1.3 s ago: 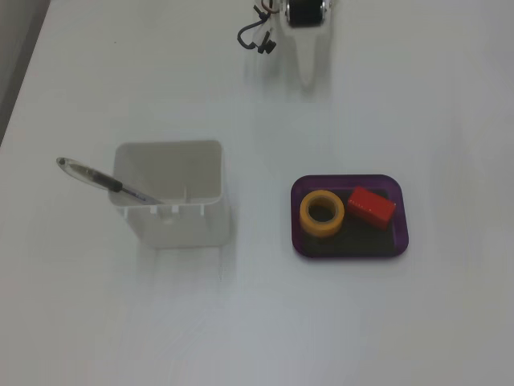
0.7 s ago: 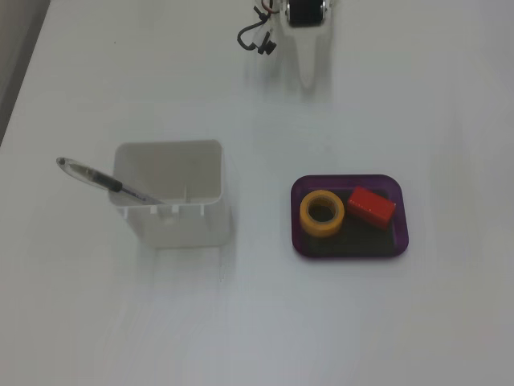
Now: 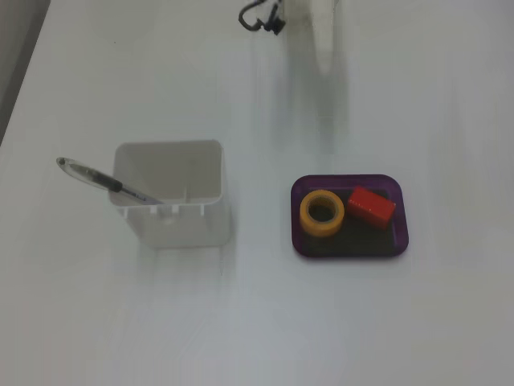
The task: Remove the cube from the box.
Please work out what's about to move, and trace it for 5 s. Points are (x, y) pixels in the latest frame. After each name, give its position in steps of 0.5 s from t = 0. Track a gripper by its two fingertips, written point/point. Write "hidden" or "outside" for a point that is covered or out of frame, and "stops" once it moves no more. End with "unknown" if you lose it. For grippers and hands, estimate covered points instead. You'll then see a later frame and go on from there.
red block: (371, 207) (371, 207) (371, 208) (371, 210) (377, 208) (411, 194) (395, 168) (370, 141) (347, 123) (340, 141) (339, 146)
purple tray: (349, 216) (349, 216) (349, 216) (349, 216) (351, 216) (360, 216) stops
yellow tape roll: (322, 213) (322, 213) (322, 213) (322, 213) (324, 212) (333, 210) stops
gripper: (333, 78)/(334, 80) (397, 151)/(399, 173) (364, 193)/(361, 218) (366, 193)/(363, 217) (360, 187)/(358, 202) (390, 189)/(390, 194) (380, 133)/(380, 138) (340, 101)/(341, 107) (335, 125)/(336, 129) (315, 137)/(316, 141) (314, 135)/(315, 153)

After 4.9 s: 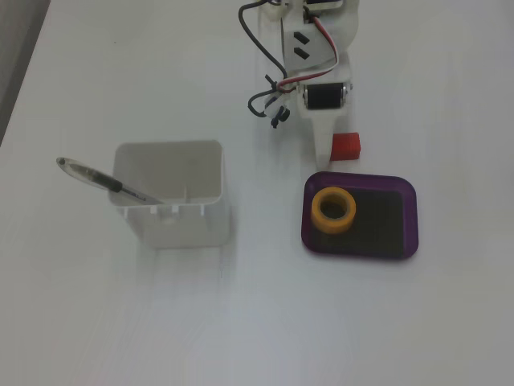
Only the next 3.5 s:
gripper: (313, 138)/(315, 154) (297, 100)/(299, 111) (295, 85)/(298, 87) (295, 86)/(292, 93) (295, 84)/(294, 84) stops

